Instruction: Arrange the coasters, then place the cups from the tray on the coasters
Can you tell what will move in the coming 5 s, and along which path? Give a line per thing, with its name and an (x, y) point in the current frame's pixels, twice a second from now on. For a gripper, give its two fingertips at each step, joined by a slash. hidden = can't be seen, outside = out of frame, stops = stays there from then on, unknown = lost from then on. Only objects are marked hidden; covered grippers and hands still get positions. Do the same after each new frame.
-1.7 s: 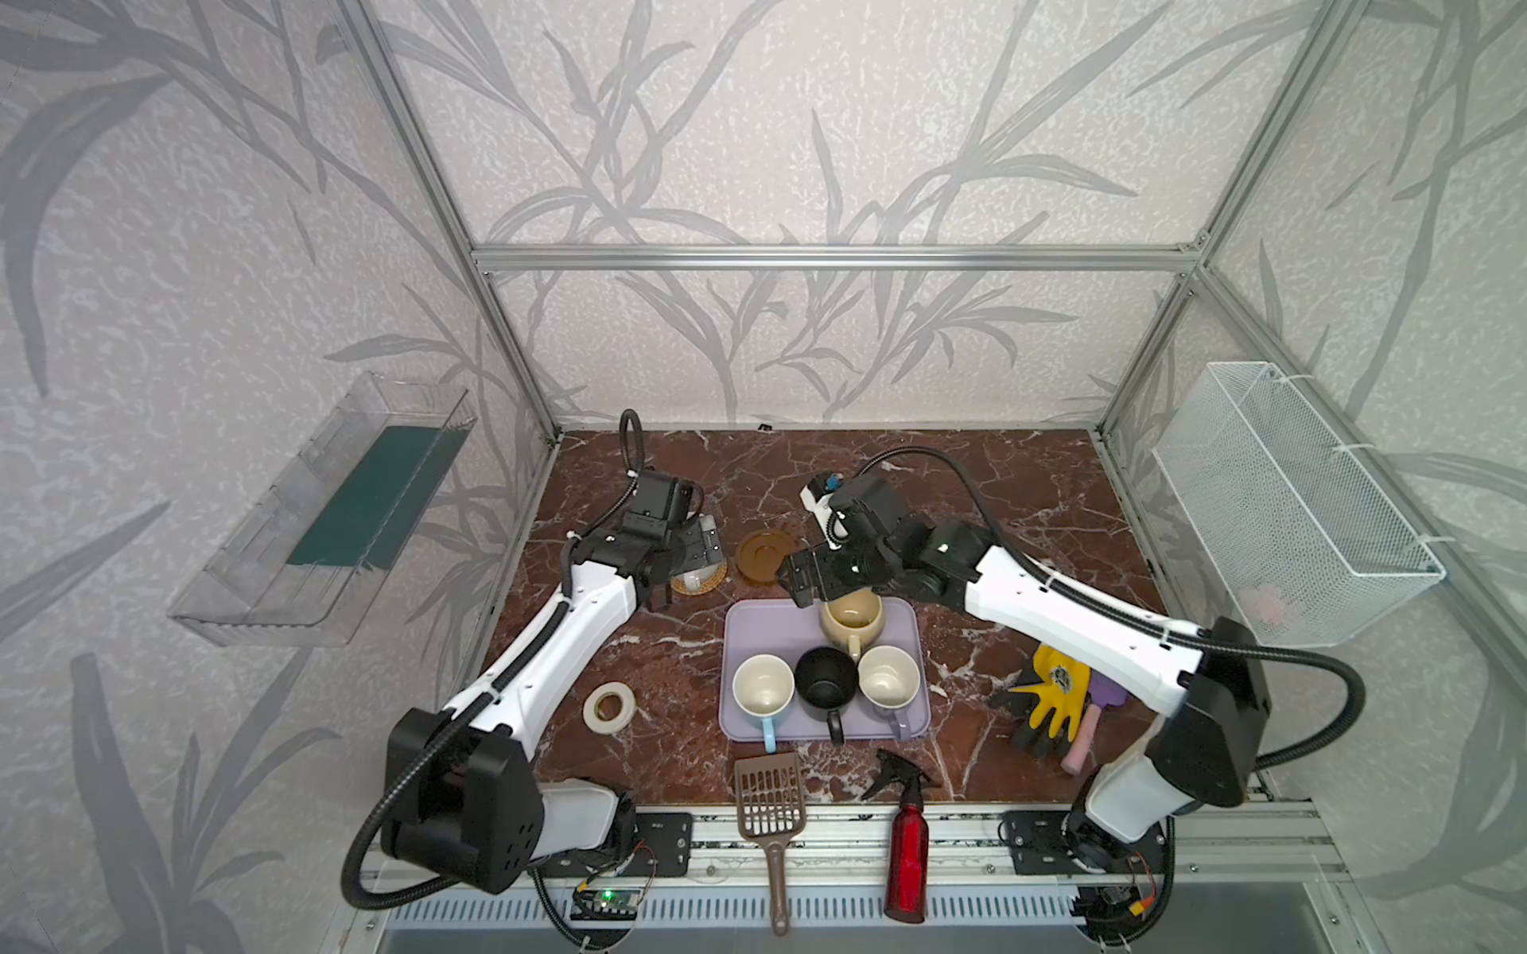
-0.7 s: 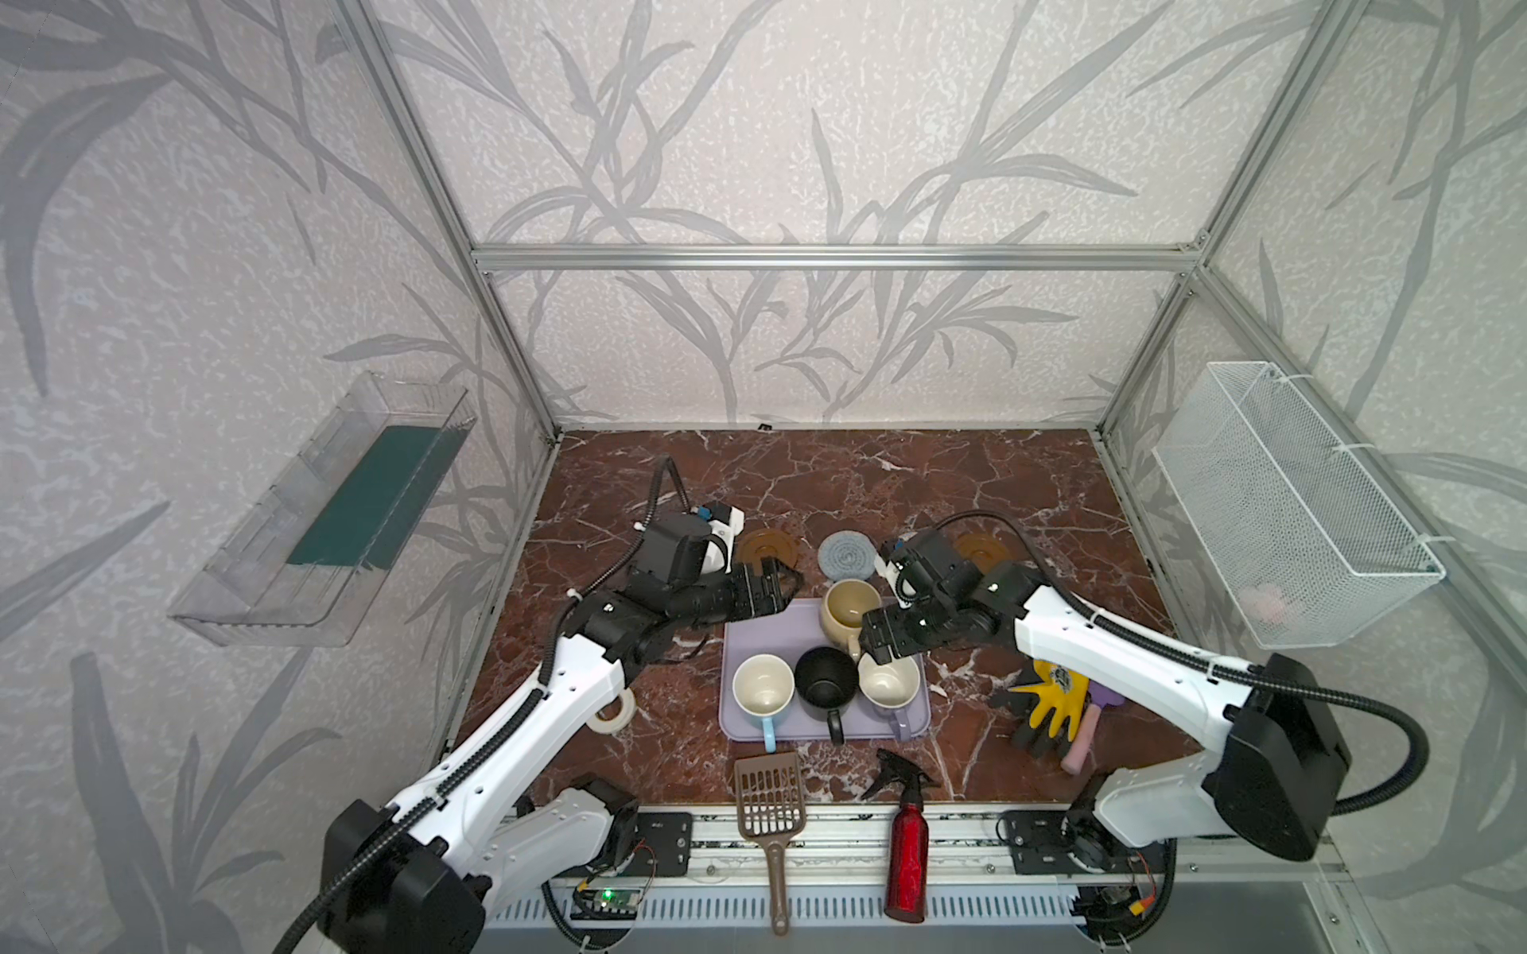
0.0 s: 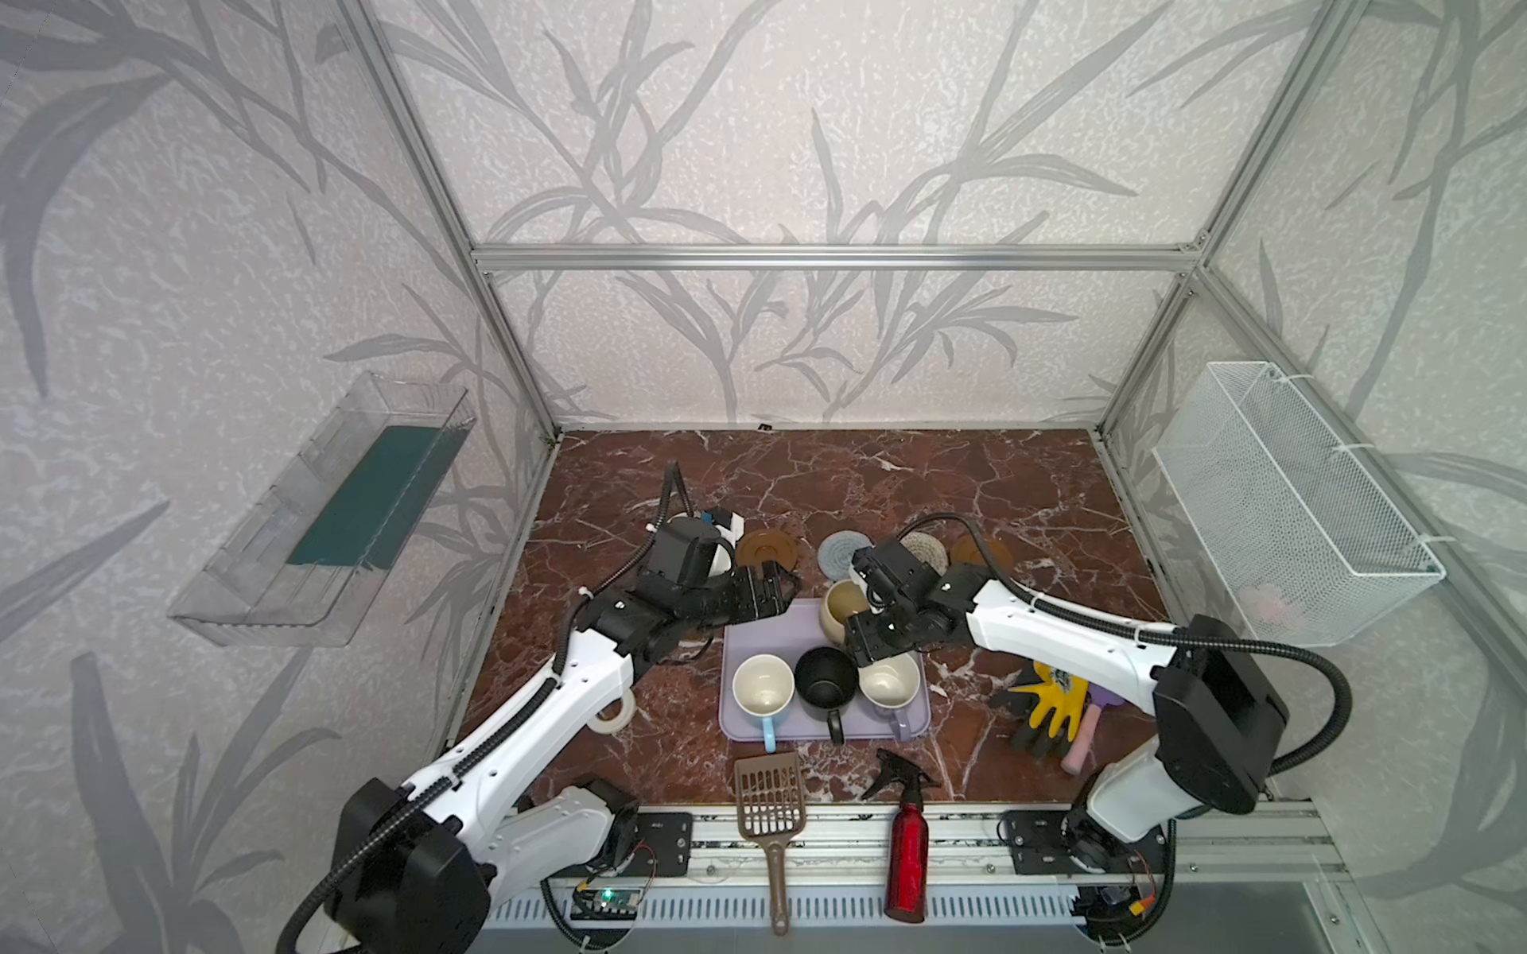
tan mug: (849, 615) (846, 612) (845, 610) (845, 607) (842, 605) (829, 598) (795, 575) (772, 557) (756, 543) stops
robot's left gripper: (754, 597)/(801, 585) (752, 601)/(799, 589) (752, 602)/(799, 591) (754, 597)/(801, 585) (749, 592)/(796, 580) (738, 588)/(783, 573) (715, 574)/(754, 555) (701, 556)/(738, 534) stops
robot's right gripper: (845, 650)/(884, 637) (848, 647)/(877, 638) (854, 645)/(874, 638) (858, 640)/(869, 636) (859, 628)/(869, 624) (848, 619)/(859, 615) (810, 588)/(820, 584) (776, 567)/(786, 563) (762, 554)/(772, 550) stops

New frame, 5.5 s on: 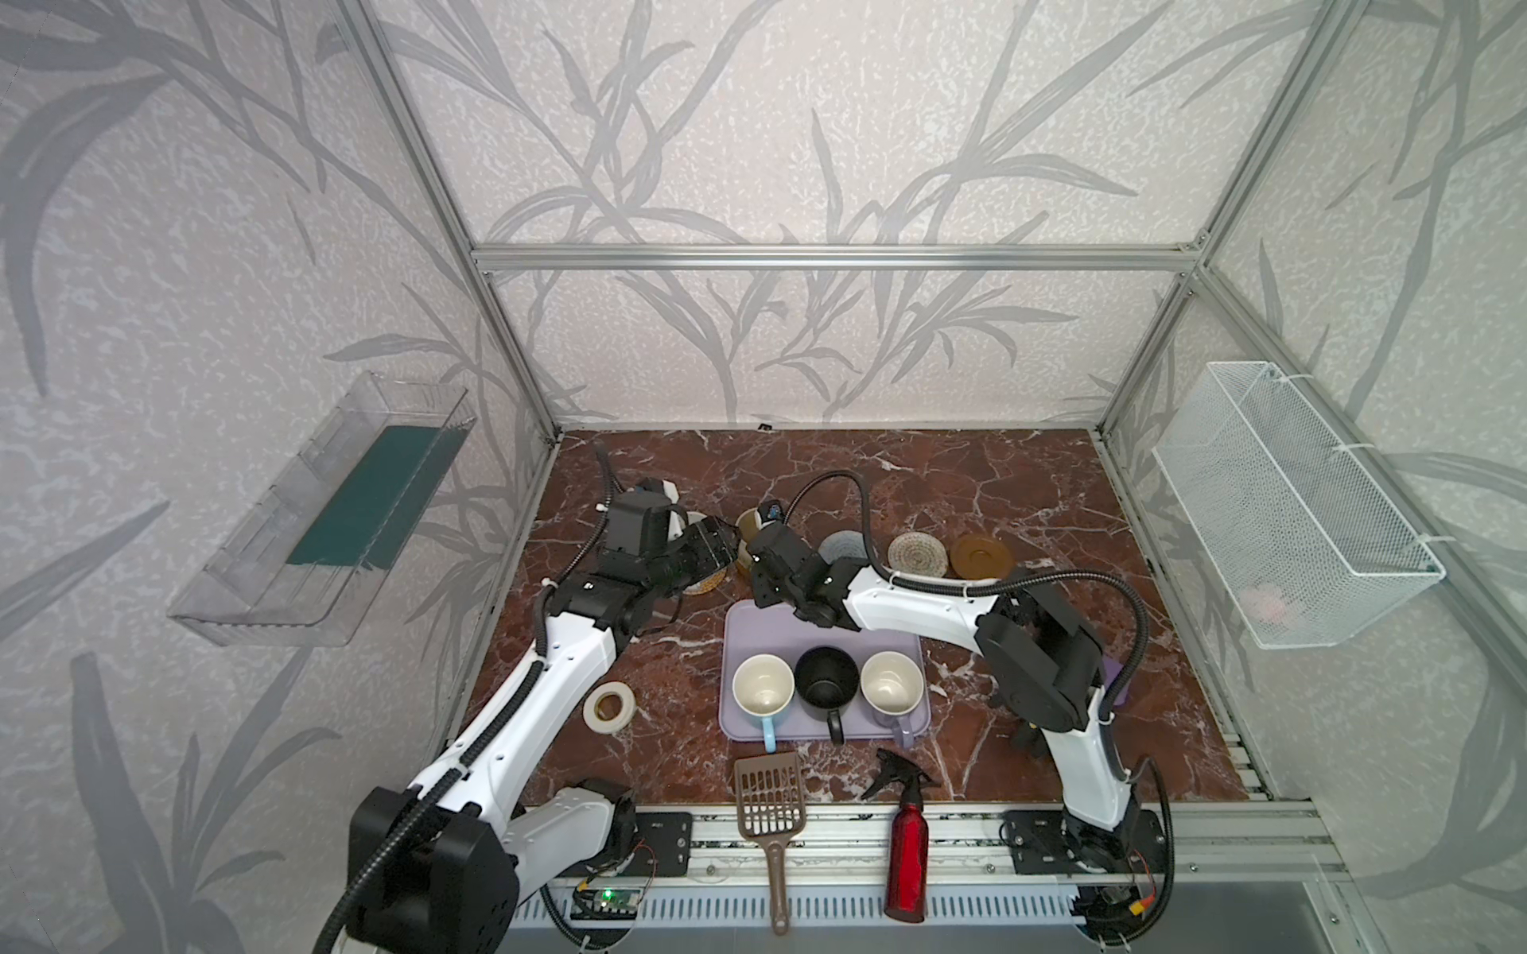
light blue mug with white interior: (763, 692) (763, 692) (763, 692) (763, 692) (763, 692) hidden hidden (760, 683) (756, 680) (750, 680) (757, 657)
robot's left gripper: (704, 553)/(739, 532) (703, 559)/(739, 538) (694, 593)/(749, 570) (707, 658)/(770, 648) (714, 705)/(781, 705) (736, 718)/(792, 720) (744, 730)/(778, 731) (748, 726)/(769, 727) (750, 727)/(764, 727) (744, 726)/(753, 726) (749, 698)/(758, 699)
robot's right gripper: (754, 568)/(774, 563) (751, 572)/(773, 566) (755, 557)/(799, 546) (814, 575)/(873, 561) (859, 627)/(917, 607) (882, 649)/(939, 628) (884, 659)/(940, 638) (886, 664)/(941, 643) (887, 668)/(942, 649) (888, 665)/(943, 648) (880, 657)/(932, 641)

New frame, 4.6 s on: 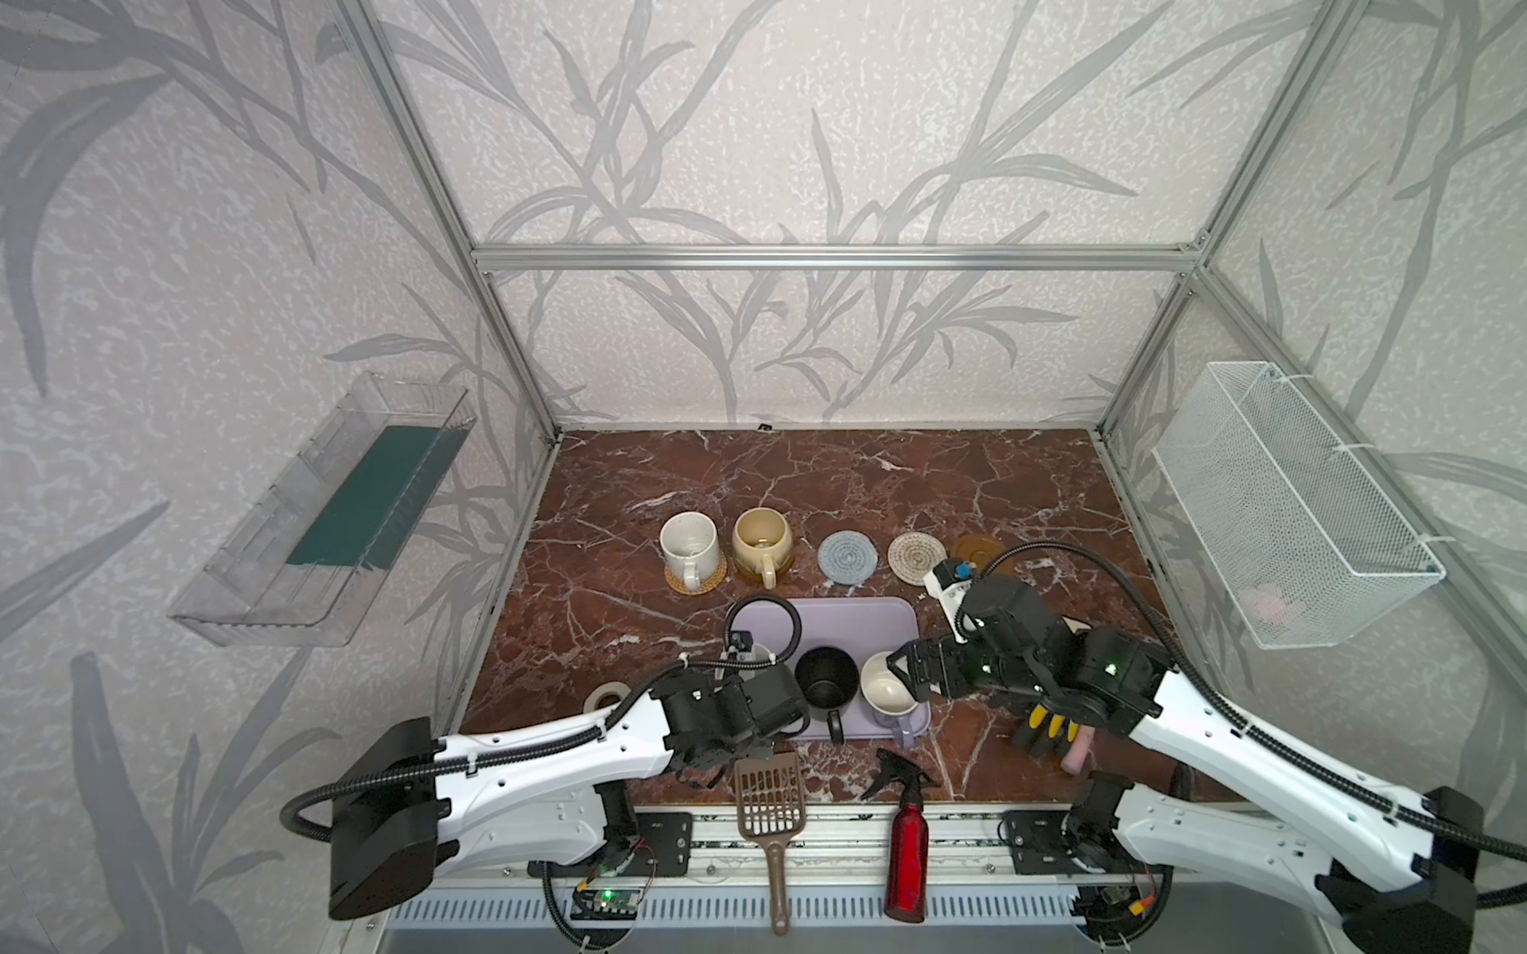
light blue mug with white interior: (749, 680) (759, 651) hidden hidden hidden hidden (849, 537) stops
robot's left gripper: (743, 725)/(751, 725) (752, 688)/(761, 689) (775, 625)/(785, 626) (815, 573)/(824, 574) (838, 570)/(846, 571) (844, 565)/(852, 565) (846, 561)/(853, 561) (844, 562)/(852, 563) stops
robot's right gripper: (888, 664)/(943, 647) (878, 655)/(930, 639) (875, 627)/(924, 616) (893, 583)/(941, 588) (916, 559)/(961, 571) (926, 575)/(970, 591) stops

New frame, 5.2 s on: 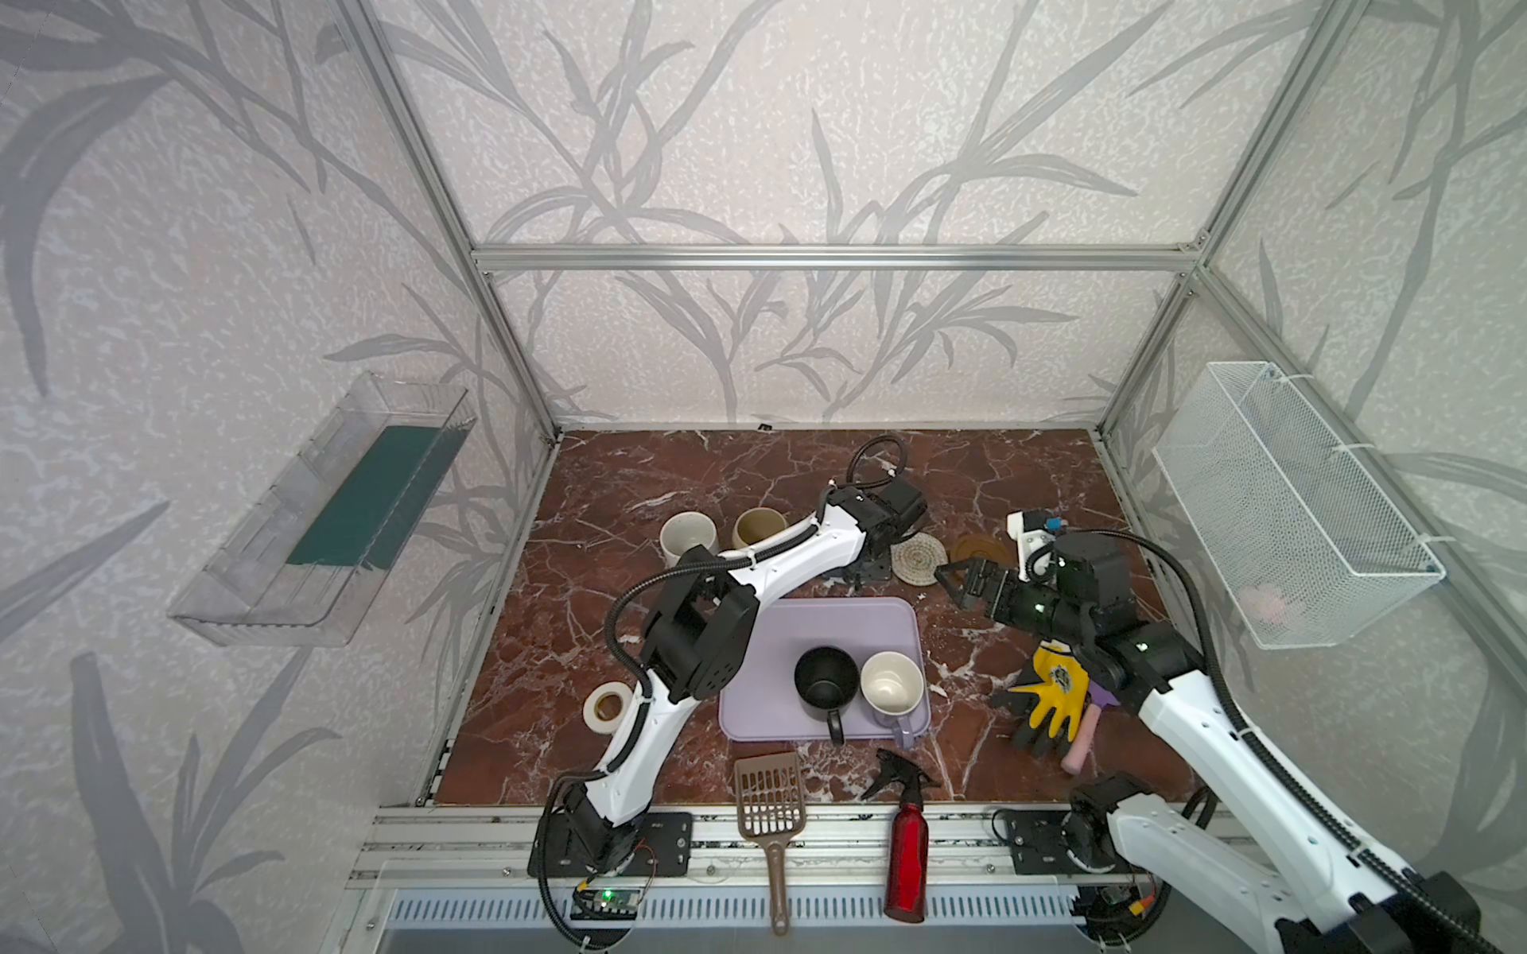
robot's left gripper: (827, 565)/(869, 567) (817, 548)/(879, 546) (757, 551)/(820, 542) (730, 614)/(789, 604) (720, 659)/(775, 643) (709, 686)/(761, 665) (706, 695)/(756, 670) (704, 696)/(754, 671) (713, 693)/(762, 667) stops
robot's right gripper: (937, 572)/(978, 588) (928, 603)/(972, 607) (884, 684)/(937, 656) (847, 741)/(902, 698) (814, 751)/(872, 708) (804, 759)/(858, 720) (805, 749)/(852, 718) (814, 739)/(845, 719) (818, 729)/(839, 718) (818, 720)/(829, 714) (814, 714)/(824, 709)

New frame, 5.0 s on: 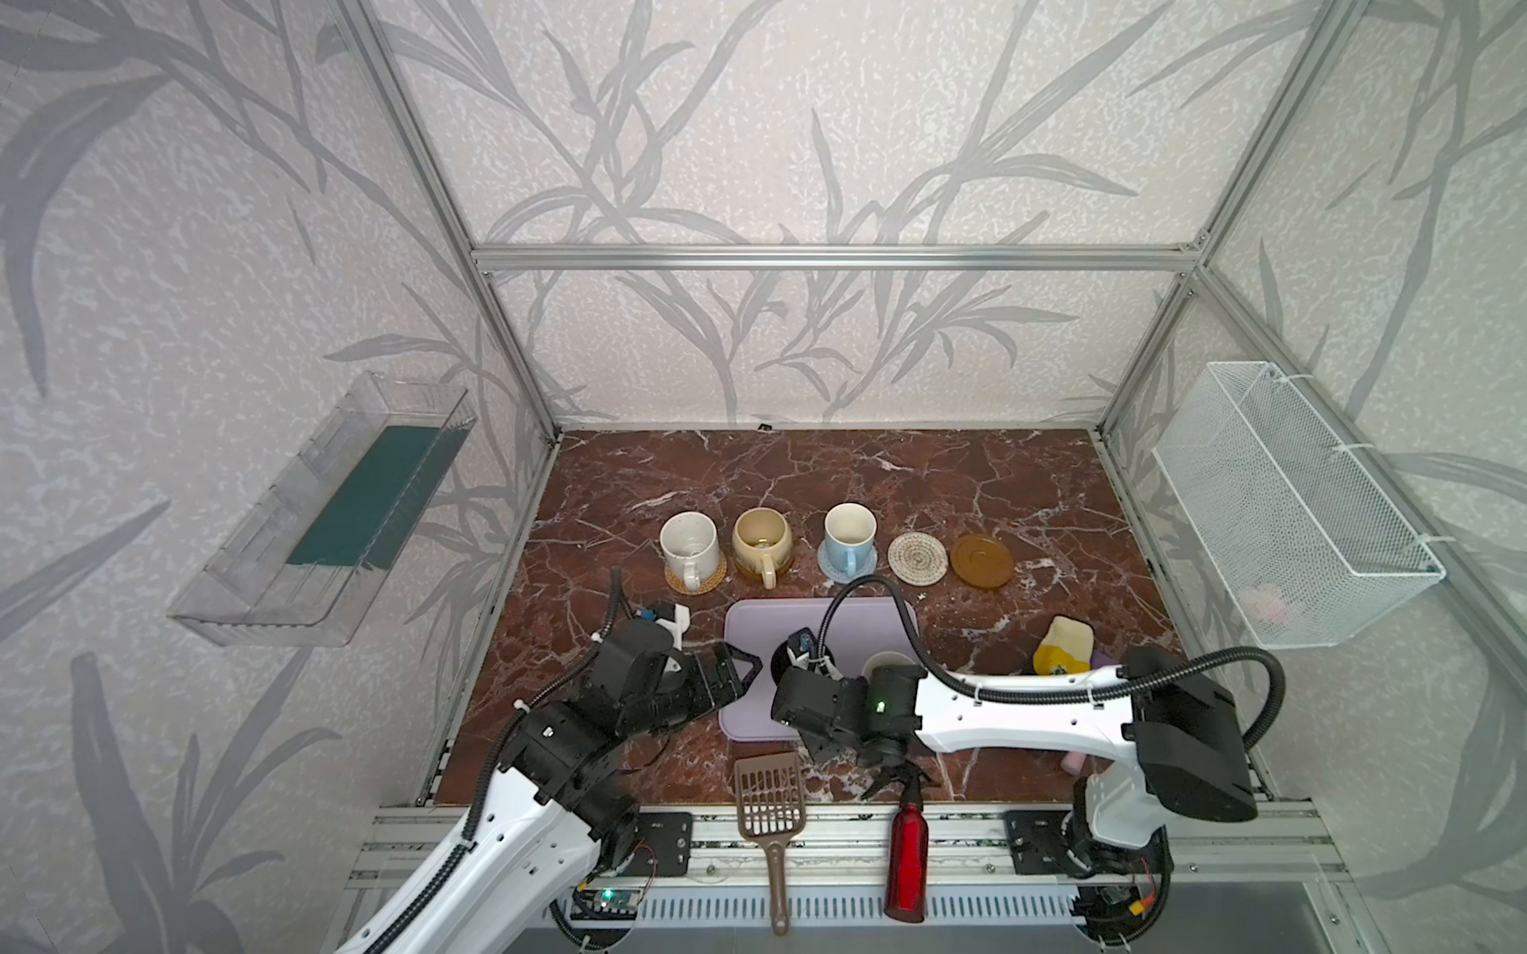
black mug: (804, 670) (801, 659) (804, 636) (820, 603) (850, 579) (904, 552) (925, 547) (935, 537) stops
robot's left gripper: (715, 691)/(760, 664) (723, 678)/(765, 652) (731, 660)/(769, 632) (741, 629)/(778, 601) (761, 604)/(798, 578) (793, 589)/(835, 568) (815, 563)/(861, 542) (832, 556)/(881, 535) (840, 550)/(890, 529) (841, 540)/(892, 520) (843, 534)/(894, 513)
robot's right gripper: (814, 715)/(824, 709) (810, 707)/(820, 701) (808, 681)/(818, 675) (824, 647)/(835, 642) (848, 625)/(859, 621) (904, 593)/(915, 591) (927, 589)/(938, 588) (933, 576)/(944, 576) (933, 573)/(944, 573) (925, 565)/(935, 565) (920, 563)/(930, 562)

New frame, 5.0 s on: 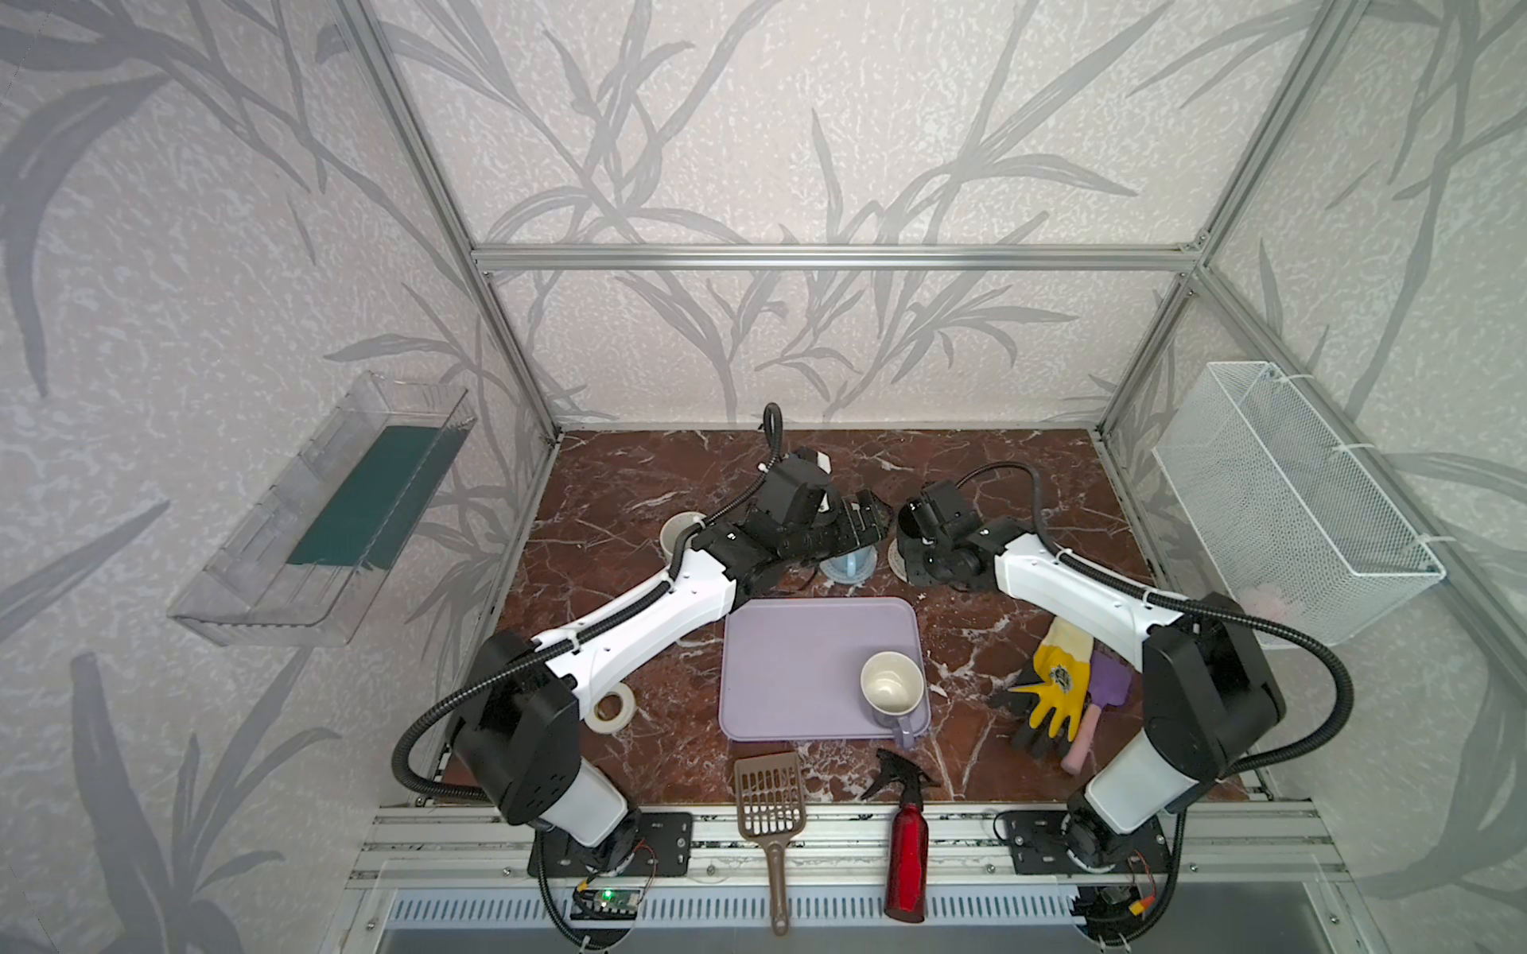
robot's left gripper: (843, 534)/(894, 513) (844, 540)/(894, 520) (844, 544)/(894, 523) (845, 545)/(894, 524) (849, 543)/(897, 521) (845, 549)/(893, 528) (838, 555)/(886, 537) (799, 611)/(851, 600) (785, 659)/(837, 646) (785, 684)/(837, 670) (785, 687)/(836, 672)
robot's right gripper: (920, 563)/(930, 562) (922, 561)/(931, 561) (921, 569)/(931, 569) (922, 563)/(931, 563) (920, 571)/(930, 571) (906, 574)/(953, 572) (921, 585)/(980, 578) (914, 684)/(968, 657) (895, 748)/(947, 711) (875, 751)/(930, 715) (876, 741)/(918, 716)

